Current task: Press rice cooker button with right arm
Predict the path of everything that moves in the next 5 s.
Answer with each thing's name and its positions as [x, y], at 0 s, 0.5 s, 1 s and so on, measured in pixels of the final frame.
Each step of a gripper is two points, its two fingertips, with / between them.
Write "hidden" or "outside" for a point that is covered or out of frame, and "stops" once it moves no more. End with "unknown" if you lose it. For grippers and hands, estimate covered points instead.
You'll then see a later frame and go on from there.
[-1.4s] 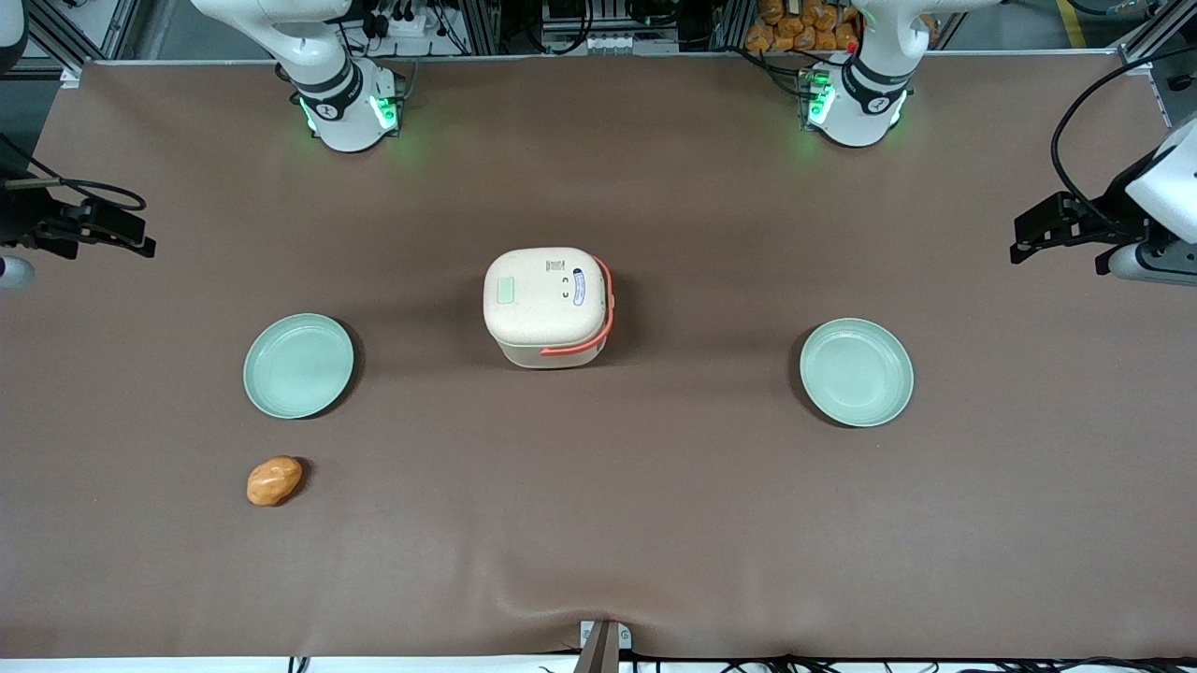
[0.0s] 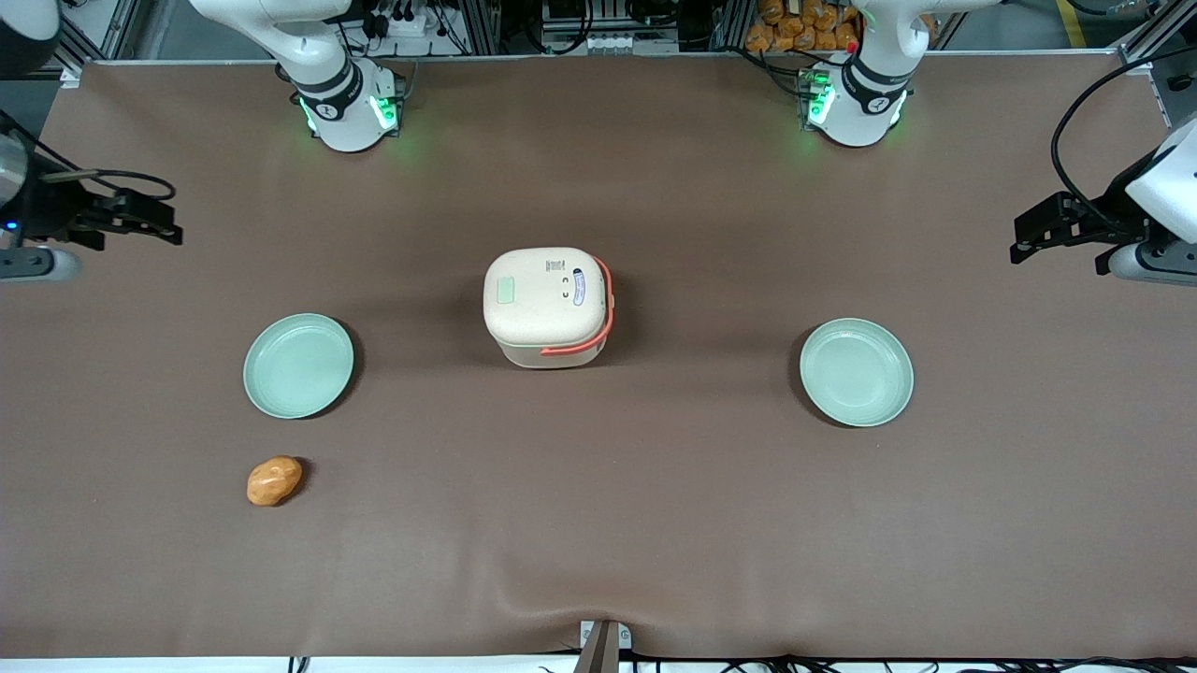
gripper: [110, 244]/[181, 238] [189, 246]/[261, 229] [334, 253]/[375, 245] [456, 257]/[459, 256] [497, 276]/[499, 276] [505, 282]/[507, 281] [506, 284]/[508, 283] [507, 284]/[509, 283] [508, 285]/[510, 285] [495, 290]/[507, 287] [449, 283]/[504, 269]

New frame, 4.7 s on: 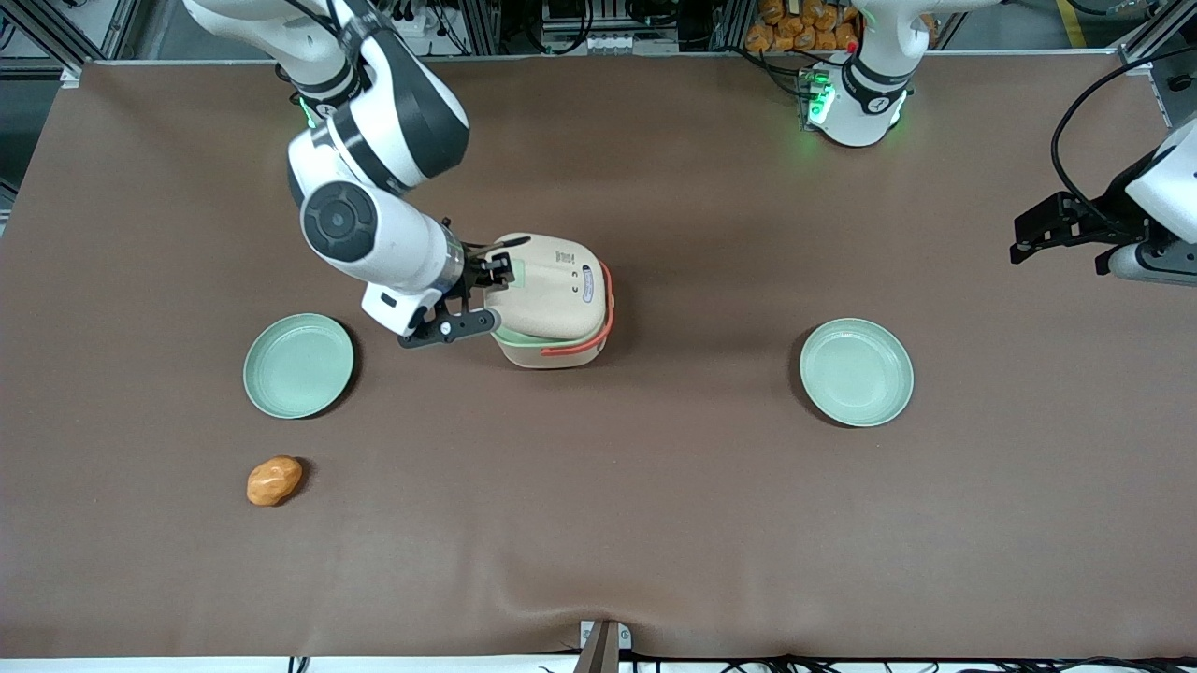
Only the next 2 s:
gripper: [470, 291]/[504, 282] [406, 284]/[468, 270] [245, 264]/[314, 263] [146, 245]/[216, 249] [97, 232]/[169, 234]

